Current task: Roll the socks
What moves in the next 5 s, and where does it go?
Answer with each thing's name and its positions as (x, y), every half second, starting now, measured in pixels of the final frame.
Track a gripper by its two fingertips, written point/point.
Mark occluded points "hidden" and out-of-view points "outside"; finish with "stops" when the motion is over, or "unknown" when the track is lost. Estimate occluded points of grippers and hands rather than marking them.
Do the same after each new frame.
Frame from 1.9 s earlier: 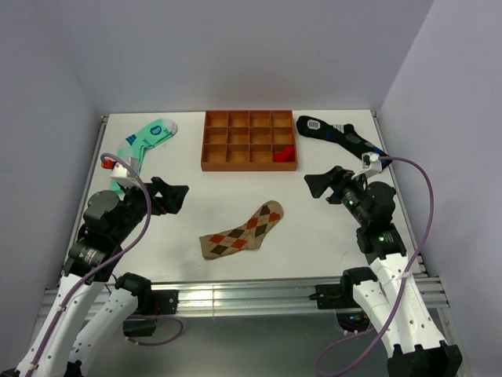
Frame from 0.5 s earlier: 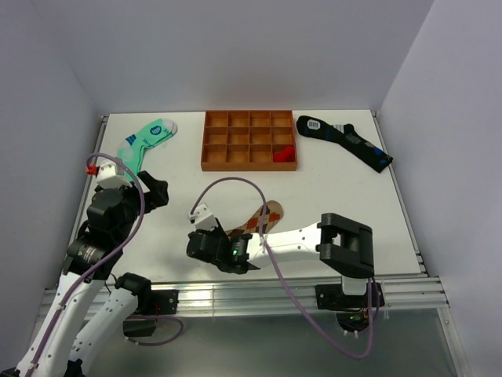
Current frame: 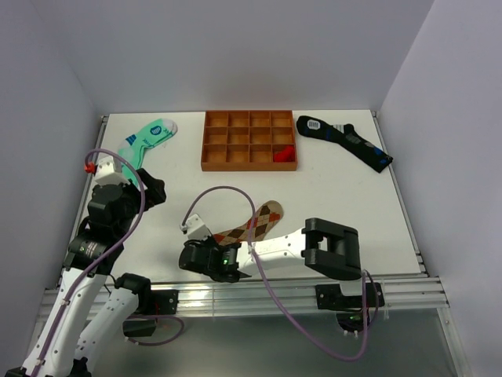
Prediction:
brown argyle socks: (244, 232) (244, 232) (244, 232) (231, 236) (224, 233) (228, 227) (231, 221) (234, 217) stops
robot's left gripper: (135, 191)/(161, 181) (137, 191)/(163, 182) (137, 191)/(164, 182) (137, 191)/(164, 182) (137, 191)/(164, 182) (157, 202)/(176, 193) (174, 211)/(191, 203) (197, 229)/(212, 224) (204, 237)/(221, 232) (211, 233)/(224, 230) (215, 232)/(226, 229)
robot's right gripper: (200, 251)/(207, 246) (202, 255)/(207, 251) (205, 254)/(206, 253) (192, 251)/(192, 251) (193, 227)/(193, 227) (212, 216)/(212, 216) (212, 202)/(212, 202) (216, 190)/(216, 190) stops

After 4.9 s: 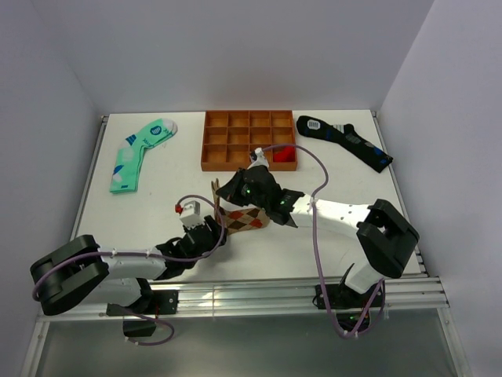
robot's left gripper: (215, 232)/(226, 229) (216, 229)/(224, 227) (218, 227)/(222, 225) (215, 228)/(215, 228) stops
robot's right gripper: (218, 191)/(218, 191) (218, 190)/(218, 190) (218, 190)/(218, 190) (236, 204)/(236, 204) (256, 211)/(256, 211) (264, 217)/(264, 217) (265, 222)/(265, 222) (263, 213)/(269, 216) (245, 214)/(249, 215) (243, 217)/(248, 218) (244, 219)/(250, 220)

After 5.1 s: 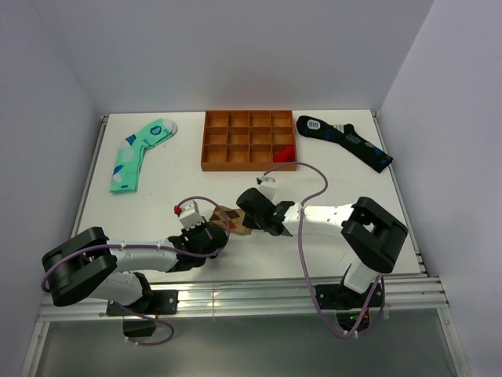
brown argyle socks: (236, 220) (236, 220) (236, 221) (236, 221) (237, 221) (237, 219) (238, 216) (241, 215) (247, 217) stops
robot's left gripper: (212, 230)/(212, 230) (210, 230)/(210, 230) (210, 229)/(210, 229) (211, 229)/(211, 229) (211, 229)/(211, 229) (210, 229)/(211, 228) (204, 225)/(207, 224) (205, 213)/(209, 212) (218, 206)/(223, 204) (227, 208)/(232, 207) (232, 210)/(236, 210)
robot's right gripper: (246, 218)/(247, 219) (249, 214)/(249, 214) (251, 217)/(251, 217) (251, 221)/(253, 222) (250, 222)/(254, 223) (252, 220)/(252, 220) (248, 209)/(248, 209) (256, 205)/(256, 205) (267, 217)/(267, 217) stops

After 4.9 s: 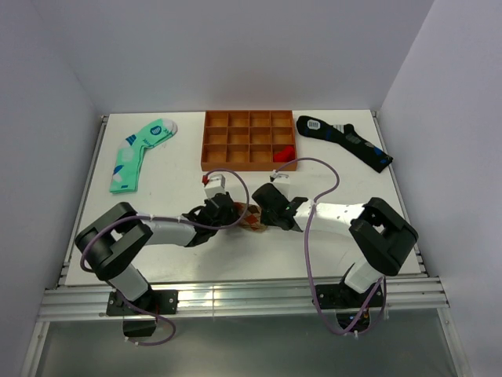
brown argyle socks: (248, 217) (250, 216) (252, 217) (247, 217) (243, 217) (239, 217) (235, 220) (231, 222) (230, 222) (230, 222) (234, 222)
robot's left gripper: (232, 211)/(236, 210) (231, 210)/(235, 209) (230, 211)/(234, 210) (228, 213)/(232, 211) (224, 216)/(227, 214) (219, 222)/(222, 220) (222, 229)/(226, 226) (216, 229)/(222, 225) (200, 211)/(204, 208) (211, 214)/(212, 214) (218, 225)/(219, 225)
robot's right gripper: (267, 216)/(267, 216) (271, 210)/(271, 210) (274, 216)/(274, 216) (270, 207)/(272, 207) (245, 223)/(245, 223) (258, 222)/(258, 222) (261, 211)/(261, 211) (248, 196)/(248, 196) (259, 213)/(259, 213) (251, 217)/(251, 217) (244, 207)/(244, 207)

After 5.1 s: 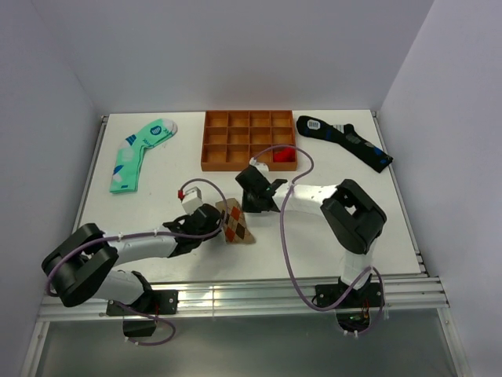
robot's left gripper: (216, 225)/(216, 224) (211, 212)/(212, 212) (218, 209)/(219, 208) (220, 206)/(222, 205) (217, 195)/(222, 194) (229, 209)/(234, 209) (238, 211)/(242, 211) stops
robot's right gripper: (247, 208)/(247, 208) (254, 223)/(254, 223) (249, 232)/(249, 232) (247, 234)/(247, 234) (250, 224)/(250, 224) (234, 222)/(236, 222) (234, 235)/(238, 231) (235, 238)/(244, 230) (233, 239)/(244, 228) (236, 240)/(245, 230) (238, 241)/(247, 231)

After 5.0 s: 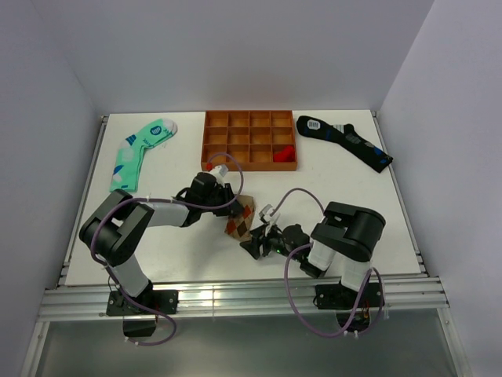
robot's left gripper: (239, 210)/(243, 209) (238, 211)/(242, 211) (236, 213)/(239, 212) (235, 213)/(239, 212) (236, 213)/(240, 212) (236, 213)/(240, 212) (237, 213)/(240, 212) (237, 212)/(241, 212) (237, 212)/(241, 212) (233, 215)/(236, 215) (226, 215)/(232, 215)
robot's right gripper: (240, 242)/(249, 231) (233, 234)/(241, 222) (231, 242)/(239, 231) (232, 243)/(240, 231) (232, 244)/(240, 233) (234, 245)/(241, 234) (232, 246)/(239, 234) (228, 243)/(234, 234) (231, 238)/(234, 235) (239, 240)/(241, 239) (248, 243)/(250, 243)

